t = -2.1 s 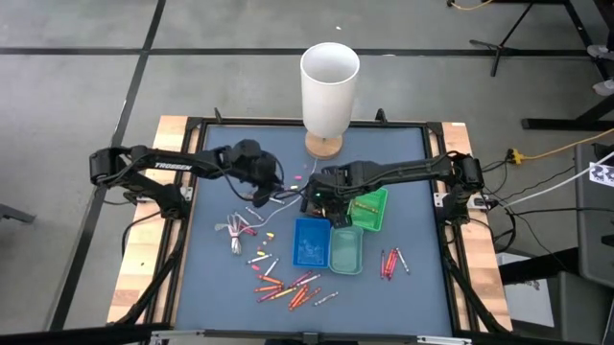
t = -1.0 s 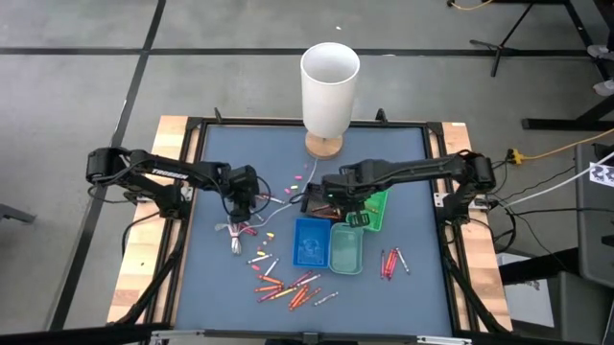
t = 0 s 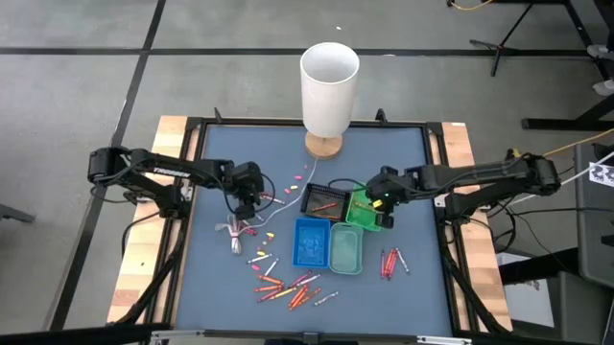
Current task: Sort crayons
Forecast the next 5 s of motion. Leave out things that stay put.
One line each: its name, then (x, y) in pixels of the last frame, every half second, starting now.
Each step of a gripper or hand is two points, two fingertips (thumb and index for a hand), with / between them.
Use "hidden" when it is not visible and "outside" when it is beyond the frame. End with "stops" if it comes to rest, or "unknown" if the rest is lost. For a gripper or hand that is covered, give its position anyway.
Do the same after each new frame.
yellow crayon: (255, 196) (256, 196) (257, 196) (258, 196) (272, 189) (311, 173) (348, 195) (367, 199) stops
robot's left gripper: (257, 195)/(257, 200) (252, 195)/(253, 200) (252, 197)/(252, 200) (252, 198)/(252, 198) (273, 191)/(273, 191) (315, 177)/(315, 177) (355, 196)/(355, 196) (372, 200)/(372, 203) stops
robot's right gripper: (369, 204)/(370, 199) (368, 204)/(369, 199) (368, 204)/(369, 199) (368, 204)/(369, 199) (368, 204)/(369, 199) (374, 203)/(375, 198) (383, 196)/(385, 191) (396, 211)/(398, 207) (401, 231)/(404, 227) (407, 252)/(411, 247) (401, 263)/(405, 259)

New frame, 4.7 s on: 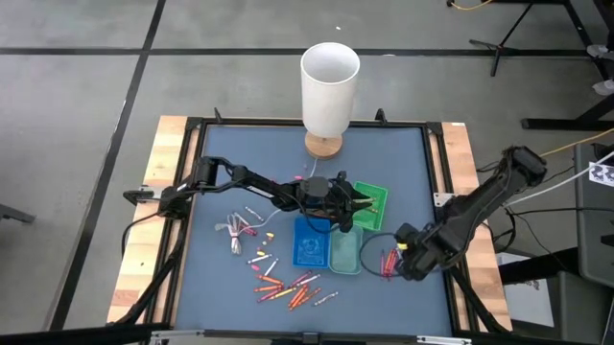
white crayon: (402, 261) hidden hidden hidden hidden (394, 254) (365, 248) (335, 243) (311, 241) (310, 250) (311, 253)
human hand: outside outside outside outside outside (19, 149)/(27, 146) (14, 98)/(19, 99) (8, 48)/(12, 53) (4, 8)/(6, 16) outside outside
robot's left gripper: (371, 199)/(372, 204) (371, 199)/(372, 204) (371, 199)/(371, 204) (371, 199)/(371, 204) (370, 196)/(370, 202) (358, 184)/(357, 190) (325, 178)/(324, 184) (289, 179)/(289, 185) (270, 178)/(270, 183) (263, 177)/(263, 182) (263, 179)/(263, 184)
robot's right gripper: (405, 258)/(409, 253) (400, 264)/(404, 259) (400, 264)/(403, 260) (401, 262)/(401, 262) (399, 256)/(400, 255) (393, 243)/(394, 242) (350, 227)/(350, 226) (313, 232)/(313, 231) (306, 240)/(306, 237) (306, 238)/(306, 229) (314, 233)/(314, 223)

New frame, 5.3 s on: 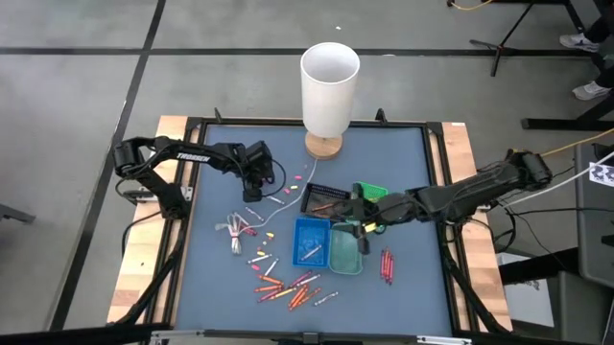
pink crayon: (266, 180) (266, 180) (270, 178) (292, 180) (324, 200) (343, 226) (341, 233) (339, 240) stops
robot's left gripper: (263, 180)/(263, 185) (262, 182)/(262, 184) (267, 180)/(267, 181) (290, 180)/(290, 180) (328, 202)/(328, 202) (347, 233)/(347, 234) (353, 235)/(353, 239) (354, 218)/(354, 224) (319, 190)/(319, 196) (284, 180)/(284, 186) (267, 191)/(266, 195)
robot's right gripper: (330, 227)/(329, 217) (361, 221)/(362, 212) (379, 220)/(381, 212) stops

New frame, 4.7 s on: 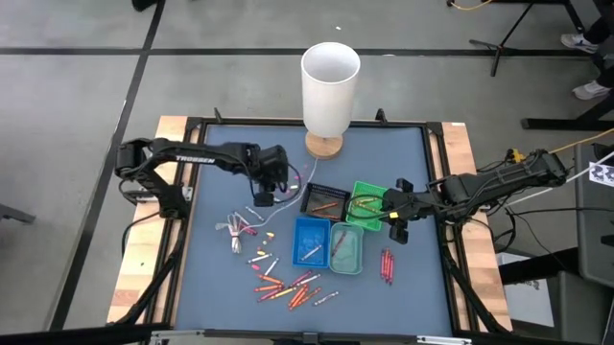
white crayon: (274, 199) (274, 199) (274, 199) (281, 195) (296, 196) (314, 210) (317, 226) (315, 235) stops
robot's left gripper: (277, 183)/(276, 188) (266, 194)/(265, 199) (265, 197)/(265, 201) (266, 198)/(266, 198) (287, 188)/(287, 188) (305, 216)/(305, 216) (308, 224)/(308, 225) stops
robot's right gripper: (379, 219)/(381, 211) (379, 216)/(380, 208) (379, 216)/(380, 209) (379, 217)/(380, 209) (379, 217)/(380, 209) (379, 217)/(381, 209) (384, 233)/(387, 226) (390, 253)/(393, 246) (393, 263)/(398, 258) stops

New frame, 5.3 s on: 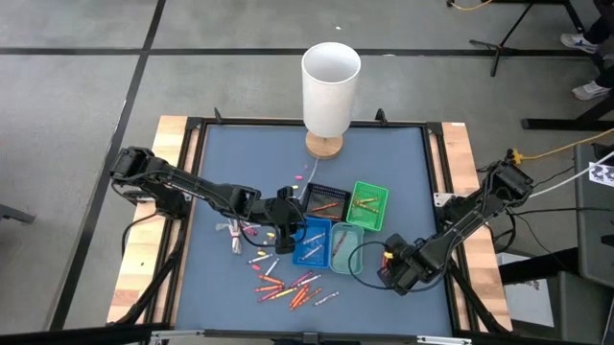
pink crayon: (383, 264) (383, 264) (383, 264) (379, 257) (374, 251) (370, 244) (350, 240) (350, 241) (353, 245) stops
robot's left gripper: (308, 221)/(308, 226) (308, 221)/(308, 226) (308, 221)/(308, 226) (308, 221)/(308, 226) (308, 221)/(308, 226) (308, 221)/(308, 226) (300, 251)/(299, 256) (280, 270)/(280, 275) (274, 277)/(274, 282) (261, 291)/(261, 296) (263, 295)/(262, 300)
robot's right gripper: (392, 266)/(398, 262) (398, 261)/(405, 257) (400, 261)/(405, 259) (402, 260)/(403, 260) (385, 250)/(385, 250) (360, 234)/(361, 233) (345, 235)/(345, 234) (345, 236)/(345, 235) (344, 240)/(347, 233) stops

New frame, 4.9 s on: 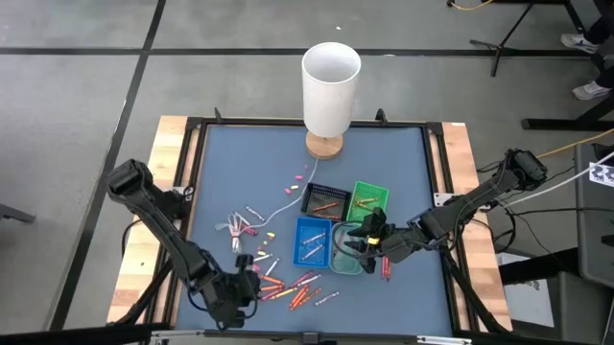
orange crayon: (271, 280) (271, 280) (271, 280) (271, 280) (271, 280) (281, 273) (294, 253) (308, 225) (322, 197) (325, 197) (326, 204)
orange crayon: (268, 288) (268, 288) (268, 288) (269, 290) (269, 288) (269, 296) stops
robot's left gripper: (262, 294)/(261, 299) (264, 292)/(263, 297) (264, 289)/(263, 294) (263, 289)/(263, 291) (264, 287)/(264, 288) (273, 282)/(273, 283) (302, 243)/(302, 244) (314, 199)/(314, 199) (317, 194)/(317, 194) stops
robot's right gripper: (344, 243)/(347, 234) (344, 243)/(347, 234) (344, 243)/(347, 234) (344, 243)/(347, 234) (344, 243)/(347, 234) (347, 251)/(349, 242) (349, 256)/(350, 247) (352, 263)/(352, 254) (355, 258)/(356, 250) (374, 254)/(380, 248) (385, 260)/(391, 255)

